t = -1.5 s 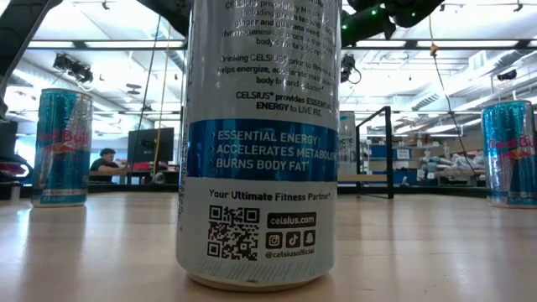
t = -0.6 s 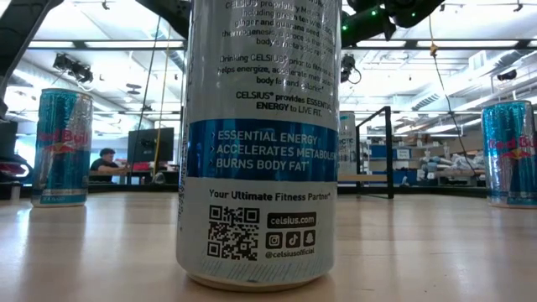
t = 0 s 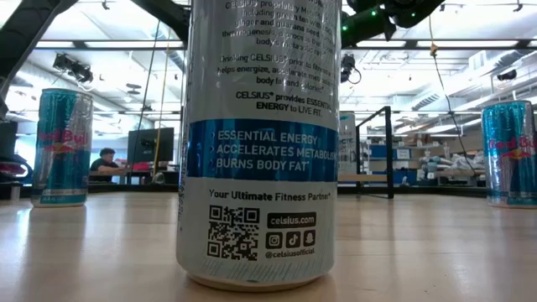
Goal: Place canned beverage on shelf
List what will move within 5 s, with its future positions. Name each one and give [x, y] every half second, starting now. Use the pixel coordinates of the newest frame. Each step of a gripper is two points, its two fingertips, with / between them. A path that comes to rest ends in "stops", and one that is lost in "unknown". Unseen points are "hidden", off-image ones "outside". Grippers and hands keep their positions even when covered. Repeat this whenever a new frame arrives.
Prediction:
robot's left gripper: [242, 133]/[250, 134] [255, 131]/[264, 132] [241, 117]/[249, 118] [228, 89]/[236, 88] [213, 65]/[221, 63] stops
robot's right gripper: [287, 55]/[294, 60] [288, 57]/[295, 61] [294, 68]/[301, 72] [290, 64]/[296, 70] [273, 75]/[279, 82] [271, 105]/[279, 108] [270, 104]/[278, 108] [269, 100]/[278, 106] [268, 102]/[279, 108] [269, 107]/[280, 114] [273, 112]/[282, 116]

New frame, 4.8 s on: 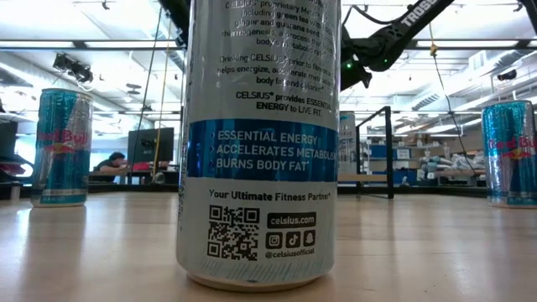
robot's right gripper: [272, 112]/[282, 116] [281, 109]/[290, 113] [291, 112]/[300, 116] [292, 106]/[301, 110] [309, 88]/[320, 92] [307, 105]/[317, 108] [306, 110]/[318, 113] [305, 109]/[318, 112] stops

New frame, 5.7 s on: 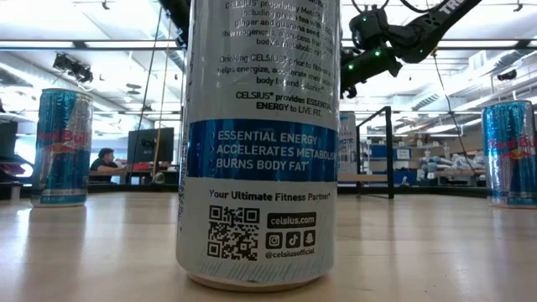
robot's right gripper: [299, 90]/[312, 95] [300, 51]/[309, 62] [311, 52]/[315, 66] [319, 12]/[309, 40] outside/[302, 7] outside/[285, 30] [293, 84]/[279, 109] [293, 112]/[280, 131] [280, 113]/[275, 127] [254, 76]/[255, 87] [270, 94]/[274, 102]

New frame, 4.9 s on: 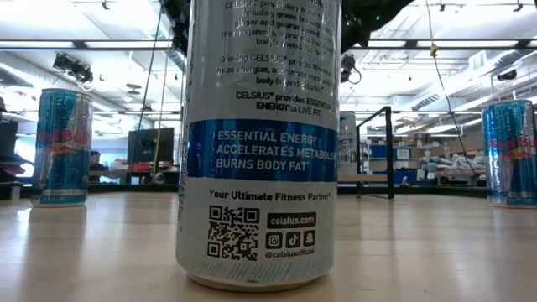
robot's right gripper: [267, 87]/[270, 96] [267, 113]/[272, 119] [265, 113]/[270, 118] [270, 108]/[275, 113] [263, 102]/[270, 110] [264, 110]/[270, 118] [264, 114]/[270, 123] [257, 99]/[264, 108] [259, 60]/[263, 74] [280, 77]/[281, 84] [279, 95]/[279, 95]

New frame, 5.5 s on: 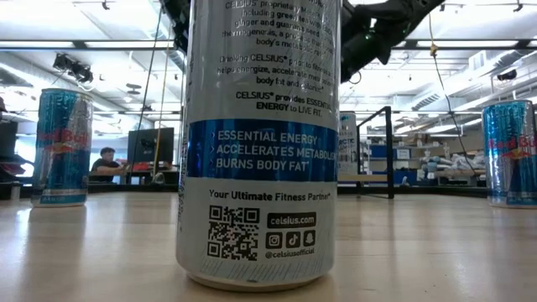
robot's left gripper: [208, 70]/[213, 63] [209, 69]/[215, 62] [210, 69]/[215, 62] [213, 67]/[218, 61] [212, 67]/[218, 61] [213, 67]/[218, 61] [213, 67]/[218, 61] [213, 67]/[219, 60] [246, 69]/[249, 57] [260, 105]/[259, 94] [277, 131]/[277, 123]
robot's right gripper: [278, 111]/[278, 111] [280, 117]/[280, 117] [273, 129]/[273, 129] [261, 119]/[261, 119] [263, 128]/[263, 128] [270, 131]/[270, 131] [261, 113]/[261, 113] [292, 65]/[292, 66] [305, 68]/[305, 68] [310, 76]/[310, 76] [311, 78]/[311, 78]

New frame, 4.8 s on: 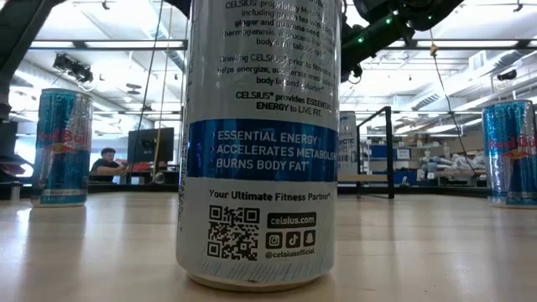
robot's left gripper: [271, 123]/[271, 113] [280, 130]/[281, 122] [273, 132]/[276, 125] [275, 131]/[278, 124] [272, 132]/[276, 125] [267, 117]/[271, 108] [230, 101]/[233, 87] [202, 100]/[202, 83] [167, 87]/[164, 65] [154, 55]/[151, 36] [123, 64]/[118, 50]

